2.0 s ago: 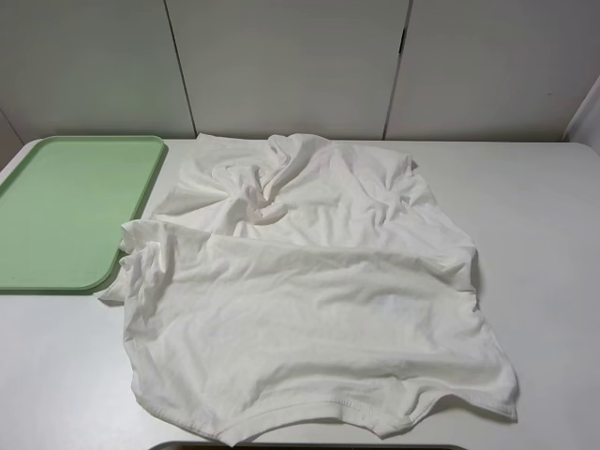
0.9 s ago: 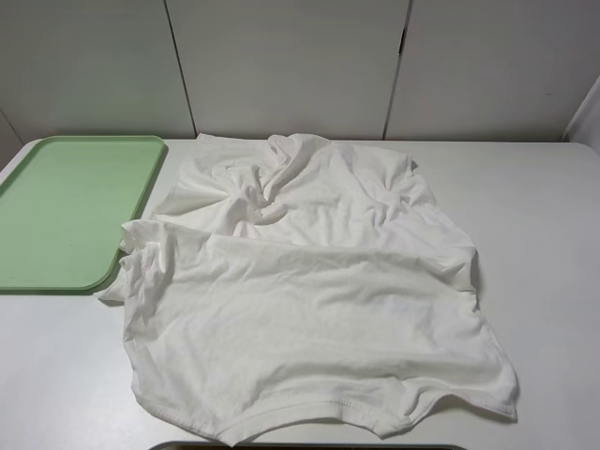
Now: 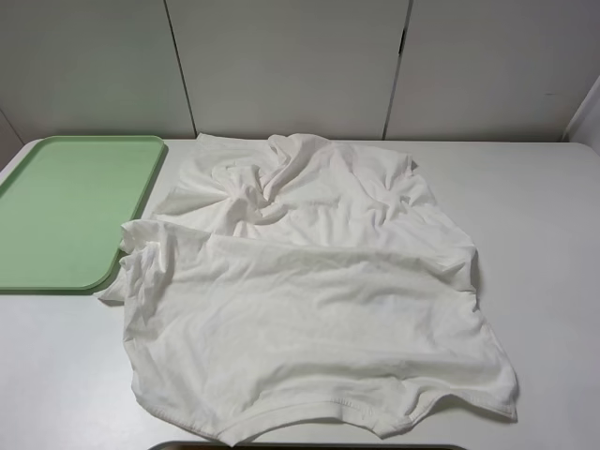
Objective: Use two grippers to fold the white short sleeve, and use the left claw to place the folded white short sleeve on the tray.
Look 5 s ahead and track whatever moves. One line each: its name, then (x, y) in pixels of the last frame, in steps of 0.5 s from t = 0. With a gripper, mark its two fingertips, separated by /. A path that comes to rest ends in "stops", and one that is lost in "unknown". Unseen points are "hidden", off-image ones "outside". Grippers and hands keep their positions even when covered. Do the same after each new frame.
left gripper: outside outside (66, 213)/(26, 128) (136, 267)/(120, 177) (168, 287)/(172, 208) (172, 276)/(181, 209) (169, 275)/(178, 213) (176, 282)/(184, 222) (183, 290)/(189, 231) (185, 294)/(191, 236) (185, 294)/(190, 237)
right gripper: outside outside (492, 143)/(532, 89) (400, 231)/(425, 159) (398, 273)/(405, 201) (400, 281)/(403, 213) (396, 286)/(399, 222) (392, 288)/(394, 228) (388, 291)/(390, 234) (398, 297)/(398, 242) (405, 303)/(404, 248)

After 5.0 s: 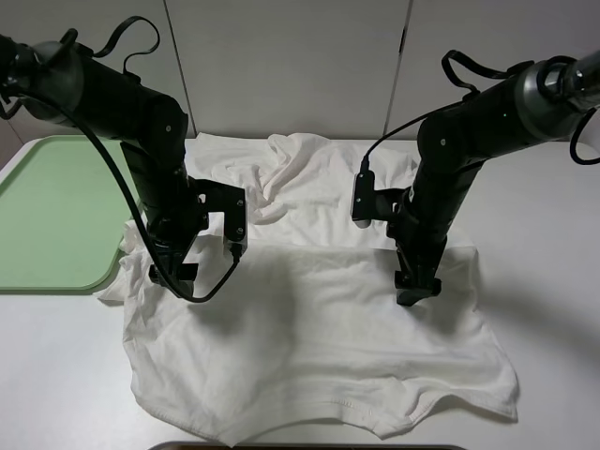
white short-sleeve shirt: (309, 291) (310, 292) (310, 292) (310, 292) (310, 290) (310, 288) (310, 277) (307, 239) (305, 170) (298, 107) (300, 102)
left gripper: (185, 294)/(190, 237) (185, 287)/(190, 243) (186, 282)/(190, 247) (186, 279)/(190, 250) (184, 274)/(188, 256) (182, 266)/(187, 258) (178, 237)/(184, 229) (161, 190)/(167, 182) (143, 123)/(152, 114) outside outside
right gripper: (405, 304)/(404, 248) (403, 296)/(403, 254) (402, 292)/(403, 257) (402, 292)/(403, 258) (401, 284)/(402, 263) (402, 277)/(402, 269) (412, 263)/(412, 254) (424, 206)/(427, 198) (450, 136)/(453, 126) (484, 42)/(486, 32) outside

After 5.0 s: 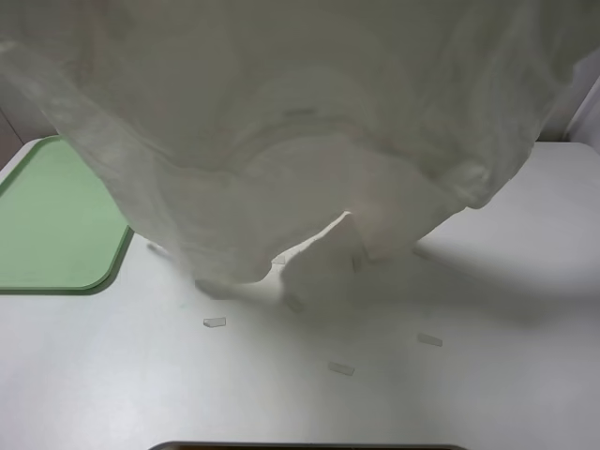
white short-sleeve shirt: (300, 101) (306, 110) (310, 135) (314, 160) (314, 187) (300, 226) (292, 246) (317, 225) (315, 209) (313, 193) (315, 220)
left gripper: outside outside outside outside outside outside (69, 150)/(74, 140) (152, 128)/(158, 120) (164, 123)/(169, 115) (176, 118)/(181, 111) (176, 164)/(180, 157)
right gripper: outside outside outside outside outside outside (494, 156)/(497, 145) (476, 119)/(478, 111) (457, 105)/(460, 97) (439, 91)/(441, 83) (454, 149)/(454, 142)

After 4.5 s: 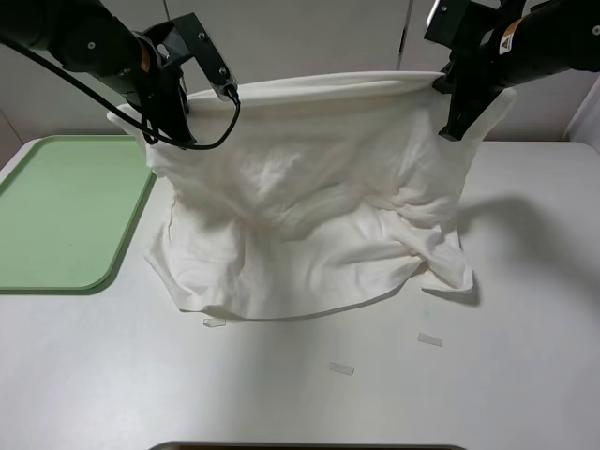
white short-sleeve shirt: (313, 192) (315, 221) (317, 249) (328, 255) (336, 259) stops
left gripper: (176, 118)/(181, 111) (176, 166)/(180, 159) (176, 215)/(179, 208) (169, 223)/(167, 192) (171, 218)/(156, 168) (209, 210)/(166, 164) (237, 245)/(186, 199) (239, 305)/(199, 253) (205, 336)/(169, 279) (174, 265)/(132, 208) (73, 121)/(10, 63)
right gripper: (438, 90)/(441, 82) (455, 152)/(454, 144) (472, 214)/(468, 206) (480, 227)/(483, 198) (481, 220)/(499, 174) (469, 190)/(507, 149) (462, 176)/(511, 141) (460, 176)/(511, 141) (446, 175)/(514, 147) (445, 177)/(512, 152) (439, 182)/(509, 167)

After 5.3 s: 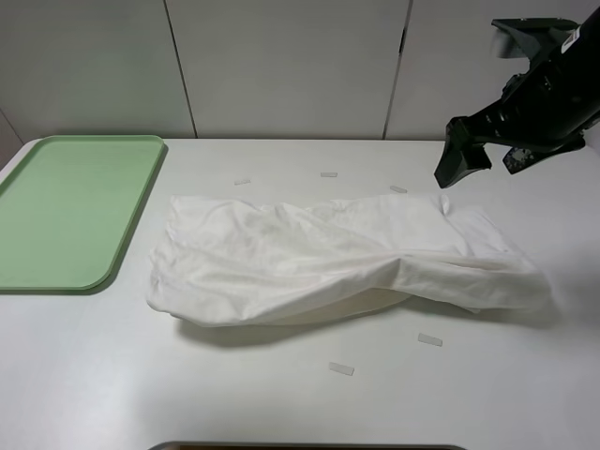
right gripper: (440, 185)/(509, 171) (440, 186)/(510, 172) (441, 187)/(510, 172) (440, 186)/(510, 172) (442, 191)/(511, 177) (451, 212)/(518, 200) (460, 233)/(525, 222) (477, 245)/(540, 235) (469, 262)/(527, 257) (469, 263)/(524, 255) (473, 260)/(489, 256)

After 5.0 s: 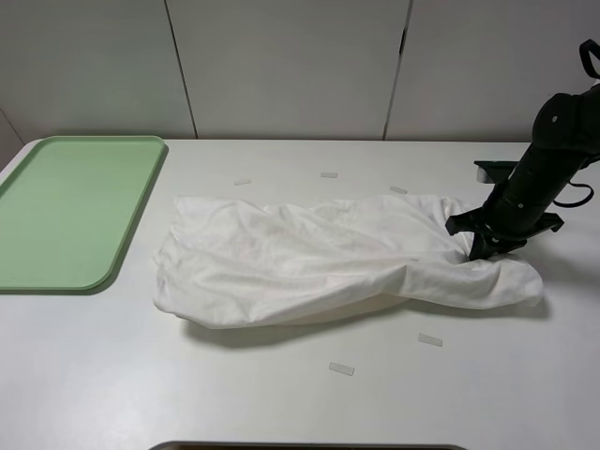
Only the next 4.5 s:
white short-sleeve shirt: (337, 262) (381, 249) (423, 235) (426, 233) (406, 240) (385, 246) stops
right gripper: (473, 260)/(486, 256) (521, 212)/(530, 209) (560, 168)/(568, 165) (531, 168)/(549, 157) (458, 195)/(495, 169) (386, 222)/(441, 182) (373, 151)/(437, 113) (384, 87)/(464, 52) (438, 133)/(525, 92) (517, 214)/(584, 167)

